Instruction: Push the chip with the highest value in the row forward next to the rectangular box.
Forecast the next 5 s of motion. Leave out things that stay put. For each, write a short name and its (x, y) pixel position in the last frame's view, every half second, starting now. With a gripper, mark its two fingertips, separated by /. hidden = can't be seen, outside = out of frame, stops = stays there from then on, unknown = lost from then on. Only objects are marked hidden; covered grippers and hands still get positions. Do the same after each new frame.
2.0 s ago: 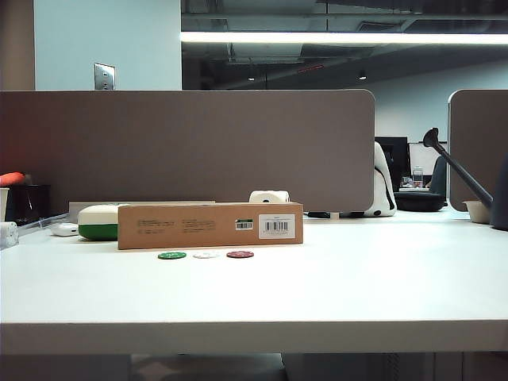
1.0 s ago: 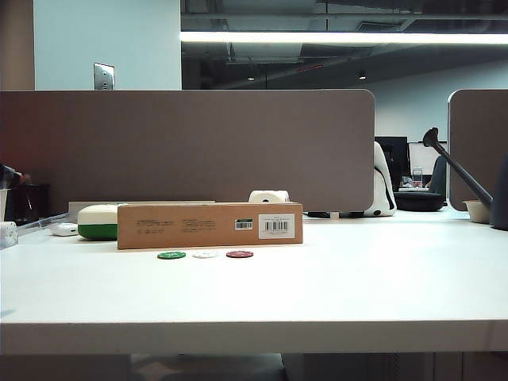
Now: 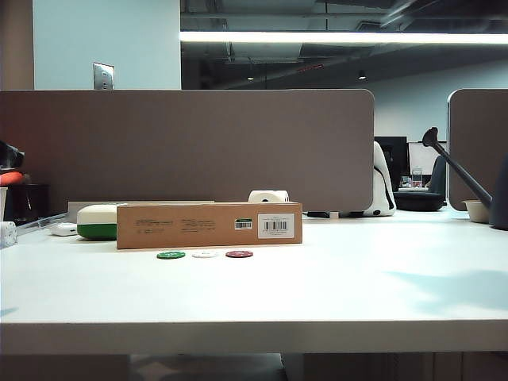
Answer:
robot's left gripper: (22, 161)/(22, 161) (20, 162)/(20, 162) (20, 162)/(20, 162) (21, 162)/(21, 162) (21, 162)/(21, 162) (20, 162)/(20, 162) outside stops
robot's right gripper: (382, 27)/(382, 27) (208, 193)/(208, 193) (198, 235)/(198, 235) (202, 252)/(202, 252) (186, 243)/(186, 243) (166, 230)/(166, 230) (162, 250)/(162, 250) (165, 260)/(165, 260) (165, 258)/(165, 258) (168, 256)/(168, 256) (173, 257)/(173, 257)

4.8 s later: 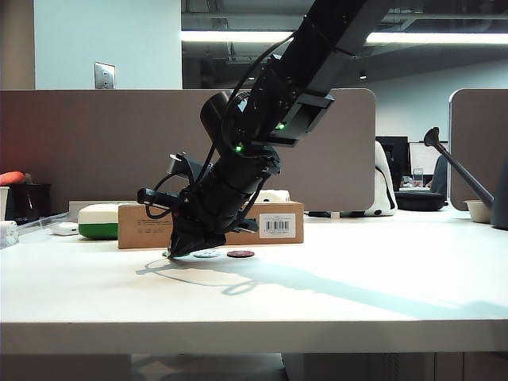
robot's right gripper: (170, 258)/(170, 258) (180, 255)/(180, 255) (177, 251)/(177, 251) (174, 252)/(174, 252) (172, 250)/(172, 250) (172, 248)/(172, 248) (192, 177)/(192, 177) (242, 119)/(242, 119) (352, 42)/(352, 42) outside outside

